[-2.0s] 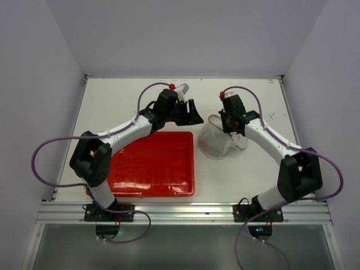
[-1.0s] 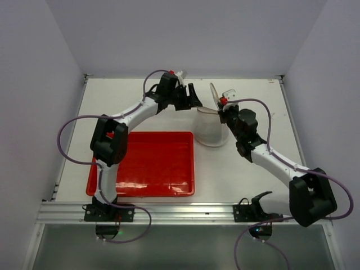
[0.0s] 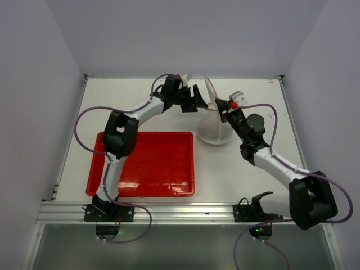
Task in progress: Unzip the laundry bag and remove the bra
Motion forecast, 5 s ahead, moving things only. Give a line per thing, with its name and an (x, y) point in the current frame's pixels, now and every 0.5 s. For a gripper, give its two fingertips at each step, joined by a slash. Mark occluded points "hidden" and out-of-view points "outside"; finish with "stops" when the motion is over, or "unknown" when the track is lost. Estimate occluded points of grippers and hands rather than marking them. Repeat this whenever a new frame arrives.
white mesh laundry bag: (214, 121) (212, 121) (213, 120) (219, 118) (224, 128) (222, 130) (222, 130) (223, 131) (219, 130) (217, 132) (217, 133)
robot's left gripper: (198, 110)/(207, 107) (200, 108)/(208, 104) (204, 110)/(204, 110) (208, 108)/(208, 108) (213, 112)/(213, 112) (209, 120)/(209, 120) (208, 120)/(208, 120) (206, 120)/(206, 120) (205, 120)/(205, 120) (206, 122)/(206, 122) (208, 124)/(208, 124)
robot's right gripper: (216, 99)/(216, 99) (214, 100)/(214, 100) (216, 99)/(216, 99) (236, 104)/(237, 104) (253, 113)/(260, 117) (234, 100)/(246, 106) (230, 108)/(242, 114) (234, 114)/(235, 114) (242, 110)/(243, 110) (242, 133)/(248, 136) (230, 140)/(239, 143)

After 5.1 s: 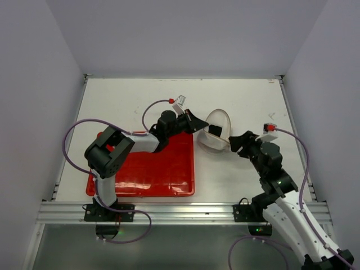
white mesh laundry bag: (217, 133) (222, 138) (224, 142) (224, 142) (224, 143) (225, 144) (225, 145) stops
black bra: (215, 132) (214, 133) (215, 133) (215, 133) (216, 133) (217, 133) (217, 133) (217, 132) (219, 127) (220, 125) (226, 109)
robot's right gripper: (230, 137)/(240, 140) (238, 135)/(245, 137) (225, 132)/(234, 133) (212, 128)/(221, 129) (217, 131)/(227, 132) (216, 129)/(227, 129) (213, 136)/(224, 136) (217, 136)/(218, 136) (220, 118)/(220, 118) (221, 115)/(221, 115) (229, 85)/(229, 85)

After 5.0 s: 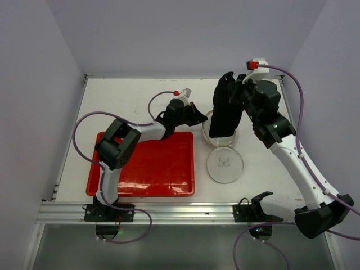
black bra: (226, 108) (229, 103) (229, 95) (230, 85) (203, 104) (169, 127) (171, 156) (161, 172) (154, 175) stops
robot's left gripper: (207, 118)/(207, 118) (209, 116)/(212, 115) (208, 113)/(213, 112) (187, 91)/(198, 89) (140, 97)/(154, 96) (138, 117)/(153, 121) (110, 114)/(129, 112) (94, 107)/(114, 103) (96, 111)/(116, 107) (105, 110)/(124, 107) (141, 117)/(157, 118)
robot's right gripper: (230, 84)/(230, 84) (236, 75)/(236, 75) (235, 57)/(235, 57) (239, 37)/(239, 37) (194, 69)/(194, 69) (163, 99)/(163, 99) (162, 131)/(162, 131) (132, 153)/(132, 153) (116, 174)/(119, 171) (116, 174)/(124, 165) (174, 131)/(187, 126)

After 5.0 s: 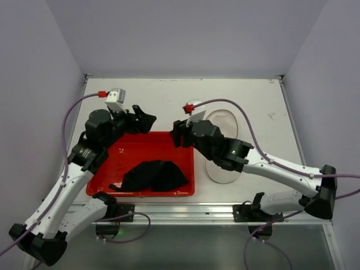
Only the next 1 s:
robot's left gripper: (138, 115)/(155, 117) (155, 124)/(167, 130) (156, 126)/(168, 132)
robot's right gripper: (170, 133)/(183, 127) (201, 125)/(224, 122) (202, 129)/(224, 129)

